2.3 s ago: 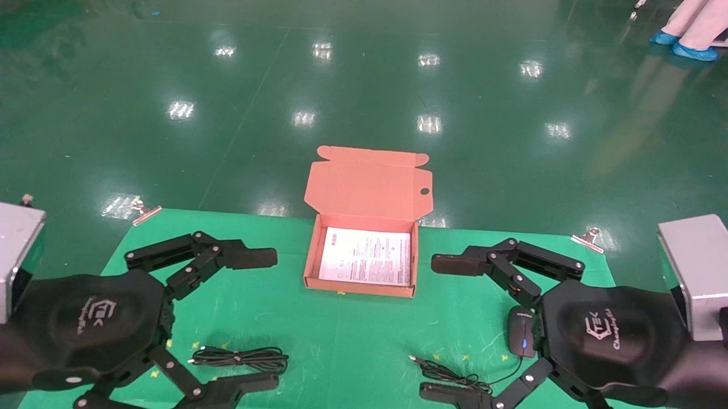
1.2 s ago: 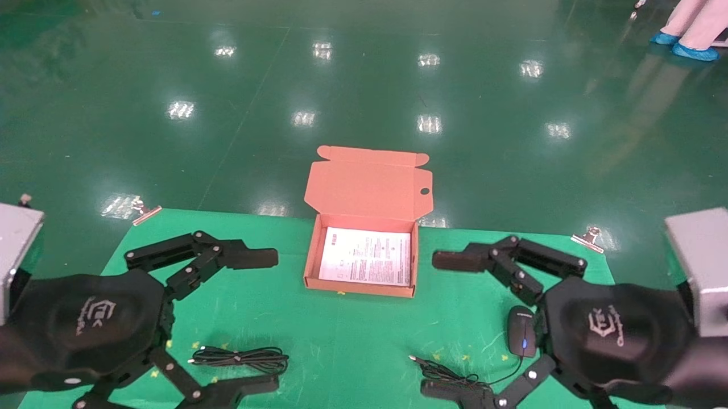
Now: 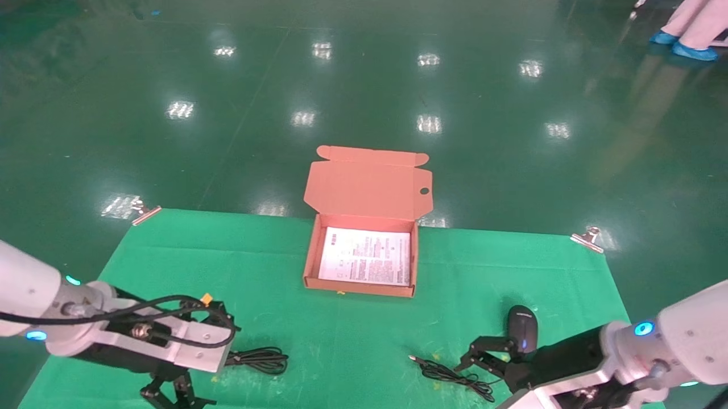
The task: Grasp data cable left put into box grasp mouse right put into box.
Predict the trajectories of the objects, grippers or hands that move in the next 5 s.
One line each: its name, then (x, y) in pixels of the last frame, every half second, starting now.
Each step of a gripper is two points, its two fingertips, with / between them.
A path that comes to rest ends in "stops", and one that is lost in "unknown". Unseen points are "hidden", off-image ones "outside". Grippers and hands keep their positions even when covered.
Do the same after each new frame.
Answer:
black coiled data cable: (240, 359) (240, 359) (240, 359) (240, 359) (240, 359) (240, 359) (241, 359) (241, 352) (241, 295) (254, 183) (262, 158)
black wired mouse: (520, 333) (520, 333) (520, 333) (520, 333) (520, 333) (520, 333) (520, 333) (519, 330) (495, 300) (401, 217) (384, 185)
robot's left gripper: (218, 405)/(241, 345) (225, 406)/(240, 351) (234, 395)/(239, 347) (231, 391)/(235, 345) (226, 391)/(230, 347) (228, 388)/(231, 350) (231, 380)/(232, 359) (232, 373)/(232, 366) (229, 320)/(229, 315) (239, 212)/(239, 206) (253, 151)/(253, 145)
robot's right gripper: outside/(456, 376) outside/(473, 374) outside/(477, 366) (478, 404)/(469, 356) (477, 406)/(468, 359) (476, 403)/(467, 363) (471, 395)/(466, 371) (469, 385)/(467, 377) (475, 313)/(475, 309) (436, 186)/(437, 181) (373, 101)/(374, 96)

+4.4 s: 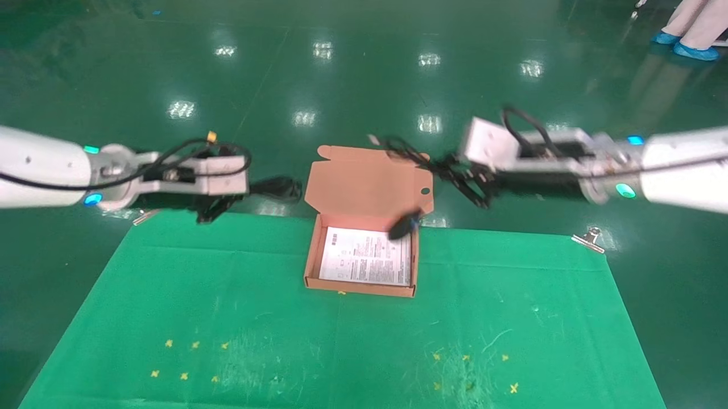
black coiled data cable: (253, 189) (260, 163) (268, 137) (257, 148) (200, 170) (186, 176) (185, 177) (185, 177) (226, 190) (293, 210) (361, 231)
black wired mouse: (405, 224) (387, 192) (370, 160) (373, 182) (348, 217) (339, 245) (343, 259) (356, 266) (361, 269) stops
robot's left gripper: (234, 231)/(234, 226) (252, 158)/(252, 152) (254, 141)/(253, 135) (231, 163)/(230, 157) (187, 182)/(187, 177) (168, 189)/(168, 183) (168, 189)/(167, 184) (168, 189)/(167, 184) (194, 197)/(193, 192) (279, 211)/(278, 206) (347, 230)/(347, 225)
robot's right gripper: (450, 209)/(451, 204) (382, 111)/(383, 107) (356, 88)/(357, 84) (346, 130)/(347, 126) (329, 162)/(330, 157) (323, 193)/(324, 189) (345, 220)/(346, 216) (369, 236)/(370, 233) (374, 234)/(377, 228) (419, 200)/(426, 183) (478, 171)/(497, 136)

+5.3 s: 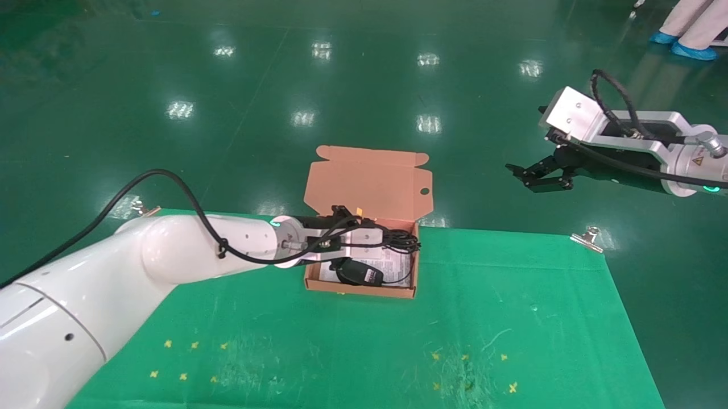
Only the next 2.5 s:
black coiled data cable: (377, 241) (373, 262) stops
robot's left gripper: (360, 237)/(361, 232) (362, 241)/(362, 235) (343, 203)/(343, 184) (306, 162)/(302, 126) (320, 217)/(307, 176) (330, 250)/(312, 207)
robot's right gripper: (500, 164)/(525, 122) (509, 164)/(536, 118) (513, 138)/(542, 89) (517, 122)/(548, 70) (478, 179)/(504, 132) (441, 237)/(464, 188)

